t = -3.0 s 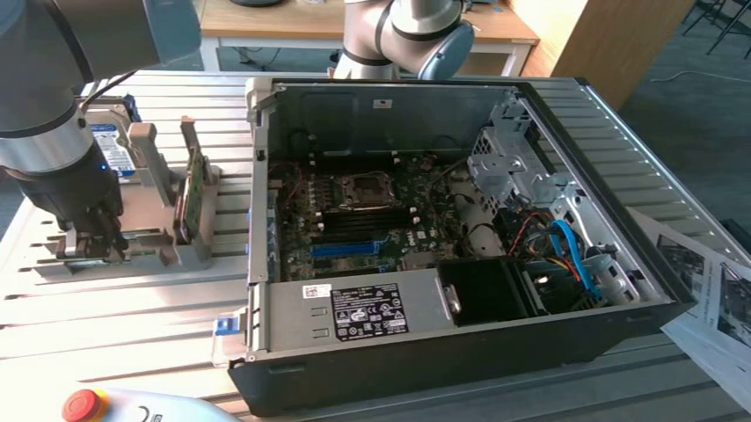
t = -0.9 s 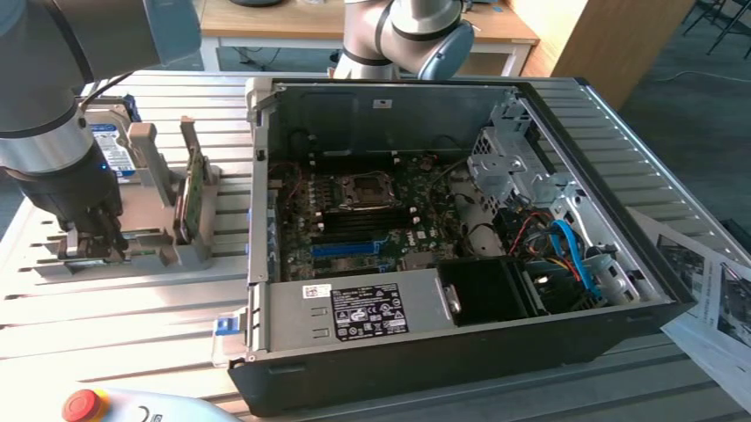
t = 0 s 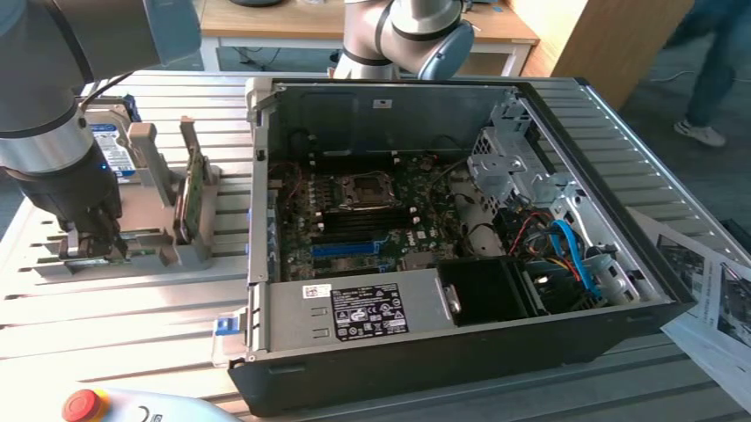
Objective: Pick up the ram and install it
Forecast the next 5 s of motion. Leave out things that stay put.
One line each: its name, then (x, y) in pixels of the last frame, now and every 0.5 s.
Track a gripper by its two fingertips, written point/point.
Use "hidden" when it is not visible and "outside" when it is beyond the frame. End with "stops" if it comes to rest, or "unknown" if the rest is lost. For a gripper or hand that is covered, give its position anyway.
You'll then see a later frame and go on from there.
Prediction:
green RAM stick: (99, 260) (99, 260) (99, 260) (99, 260) (99, 260) (97, 259) (96, 256) (94, 254) (89, 249) (85, 243) (80, 238)
gripper: (118, 253)/(117, 257) (118, 253)/(117, 257) (117, 254)/(116, 257) (117, 254)/(117, 257) (117, 255)/(117, 256) (117, 255)/(117, 256) (116, 253)/(115, 254) (113, 249)/(113, 250) (110, 244)/(109, 245) (106, 238)/(105, 240) (102, 232)/(101, 234)

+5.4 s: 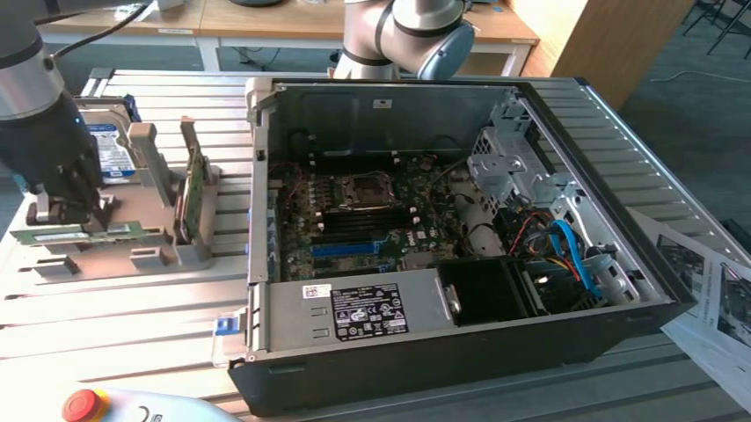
green RAM stick: (76, 233) (68, 221) (60, 208) (53, 197) (48, 190) (43, 183) (39, 177) (35, 171) (30, 164) (27, 159) (24, 156)
gripper: (98, 227)/(98, 229) (94, 221)/(94, 222) (80, 200)/(80, 202) (75, 193)/(74, 194) (70, 185)/(69, 187) (65, 178)/(64, 180) (61, 172)/(60, 173) (56, 165)/(55, 166) (52, 159)/(51, 160) (48, 153)/(47, 155) (44, 148)/(43, 149)

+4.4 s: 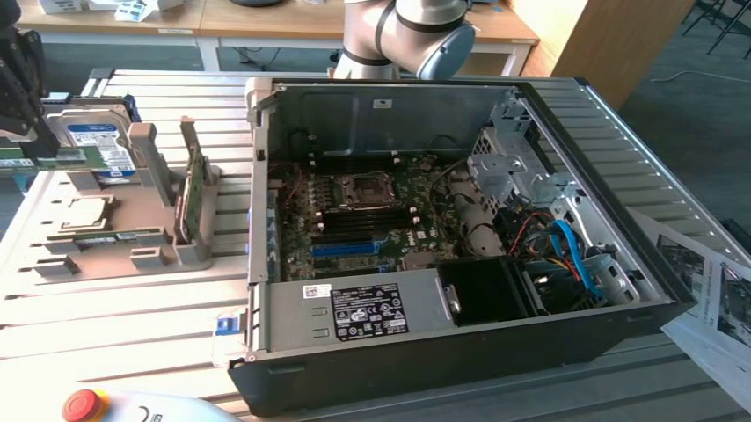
green RAM stick: (27, 159) (25, 157) (23, 155) (20, 152) (21, 150) (30, 150) (39, 149) (48, 149) (57, 149) (66, 149) (76, 149)
gripper: (49, 155)/(48, 156) (44, 149)/(44, 150) (42, 145)/(41, 147) (42, 145)/(41, 147) (44, 145)/(43, 147) (52, 145)/(51, 147) (61, 145)/(61, 147) (72, 145)/(71, 146) (83, 145)/(83, 146) (93, 145)/(93, 146) (103, 145)/(102, 146)

